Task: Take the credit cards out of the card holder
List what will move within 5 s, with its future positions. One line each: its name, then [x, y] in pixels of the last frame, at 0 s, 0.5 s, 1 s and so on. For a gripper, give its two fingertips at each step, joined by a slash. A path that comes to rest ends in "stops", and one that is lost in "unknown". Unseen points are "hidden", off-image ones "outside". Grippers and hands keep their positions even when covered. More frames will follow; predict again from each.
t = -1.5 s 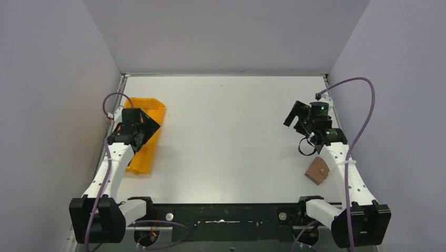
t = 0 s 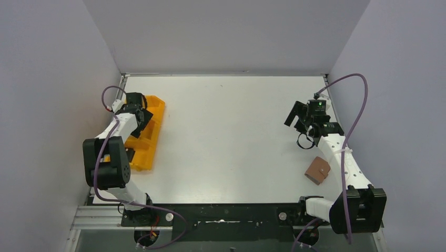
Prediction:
orange three-compartment tray: [139, 133] [141, 132] [141, 132] [145, 131] [159, 130] [187, 129] [210, 134] [214, 134] [214, 134] [214, 134] [219, 136]
robot's left gripper: [139, 132]/[147, 121] [143, 127]/[151, 115] [145, 122]/[152, 111] [155, 124]/[161, 115] [172, 122]/[180, 117] [203, 123]/[212, 121] [230, 135]/[239, 137] [222, 125]/[235, 128] [161, 136]/[176, 127] [169, 152]/[181, 143] [182, 149]/[192, 142]
robot's right gripper: [288, 122]/[306, 131] [287, 122]/[306, 131] [288, 123]/[306, 132] [288, 124]/[306, 133] [290, 125]/[308, 134] [295, 123]/[313, 133] [295, 122]/[313, 132] [284, 121]/[301, 129] [255, 111]/[270, 115] [240, 113]/[254, 116] [243, 124]/[256, 127]

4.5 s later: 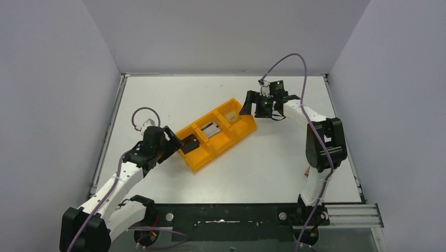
orange three-compartment tray: [214, 134] [219, 136] [228, 138] [232, 139] [232, 139] [232, 138] [233, 134] [232, 129] stops
brown leather card holder: [318, 171] [318, 171] [318, 171] [318, 171] [318, 171] [318, 171] [318, 171] [318, 171] [318, 171] [316, 169] [307, 166]
robot's left gripper: [170, 152]/[182, 143] [182, 149]/[192, 142] [190, 140]/[200, 135] [189, 135]/[201, 130] [183, 141]/[196, 135] [189, 148]/[200, 143] [192, 139]/[202, 134] [192, 135]/[202, 130] [181, 134]/[195, 127] [171, 137]/[186, 129] [169, 139]/[184, 132]
robot's right gripper: [240, 113]/[254, 116] [244, 124]/[256, 127] [255, 138]/[269, 143] [273, 133]/[290, 141] [302, 145]/[317, 160] [263, 144]/[278, 152] [258, 138]/[273, 145] [261, 133]/[276, 141] [301, 138]/[315, 153] [322, 164]/[331, 182] [311, 157]/[318, 169]

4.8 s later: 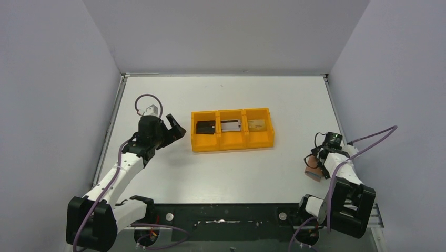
brown leather card holder: [316, 168] [292, 163] [262, 163] [248, 163] [256, 162] [256, 162] [246, 172] [239, 181] stops
robot's left gripper: [169, 138]/[185, 131] [169, 139]/[184, 132] [170, 140]/[185, 133] [169, 146]/[184, 138] [172, 151]/[185, 142] [173, 150]/[186, 142] [177, 149]/[189, 143] [196, 158]/[208, 157] [204, 164]/[215, 163] stops
robot's right gripper: [316, 158]/[324, 173] [293, 156]/[301, 165] [257, 163]/[268, 170] [239, 168]/[256, 174] [269, 154]/[283, 163] [266, 156]/[276, 162] [249, 163]/[258, 164] [233, 161]/[246, 161] [236, 175]/[247, 176] stops

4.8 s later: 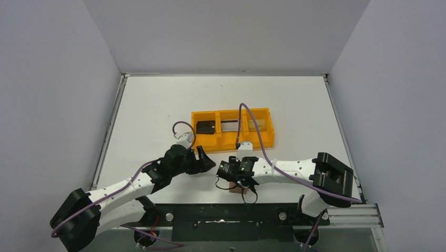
brown leather card holder: [239, 181] [239, 181] [239, 181] [239, 180] [238, 179] [237, 178] [236, 178] [235, 178] [234, 177] stops
robot's left gripper: [204, 165]/[215, 164] [205, 166]/[215, 165] [214, 172]/[225, 173] [232, 178]/[239, 179] [233, 177]/[235, 177] [231, 175]/[232, 176] [229, 175]/[230, 175] [229, 175]/[231, 175] [227, 175]/[229, 175] [220, 173]/[229, 173] [205, 165]/[217, 164]
robot's right gripper: [237, 174]/[247, 175] [238, 178]/[246, 178] [241, 177]/[242, 178] [241, 177]/[243, 177] [244, 176]/[245, 176] [248, 176]/[253, 178] [247, 177]/[254, 179] [248, 177]/[250, 178] [247, 180]/[249, 180] [246, 175]/[246, 175] [239, 165]/[239, 165]

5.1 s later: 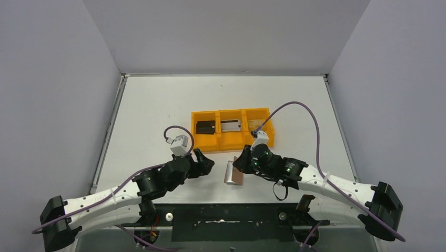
robot's left gripper: [201, 163]/[213, 162] [198, 166]/[211, 165] [208, 168]/[221, 168] [222, 167]/[233, 168] [223, 170]/[235, 170] [223, 174]/[235, 174] [234, 173]/[244, 174] [235, 172]/[242, 173] [238, 174]/[239, 174] [238, 173]/[239, 173] [240, 174]/[244, 175]
robot's right gripper: [234, 164]/[235, 164] [230, 163]/[230, 163] [258, 177]/[258, 177] [258, 177]/[259, 177] [255, 174]/[256, 174] [256, 173]/[256, 174] [254, 172]/[255, 173] [253, 172]/[258, 173] [248, 161]/[252, 162] [242, 170]/[244, 170] [243, 174]/[246, 175]

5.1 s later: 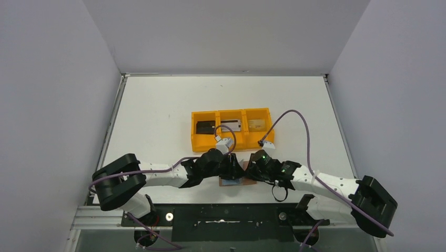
robot's left gripper: [242, 173]/[246, 174] [247, 178]/[251, 179] [244, 184]/[246, 184] [230, 173]/[239, 173] [218, 176]/[228, 176] [219, 173]/[228, 173] [218, 172]/[228, 172] [226, 171]/[235, 170] [223, 173]/[233, 173] [226, 176]/[233, 176] [230, 176]/[237, 176]
robot's right gripper: [245, 173]/[249, 174] [252, 167]/[254, 167] [245, 167]/[246, 167] [243, 171]/[245, 171] [241, 169]/[242, 169] stops

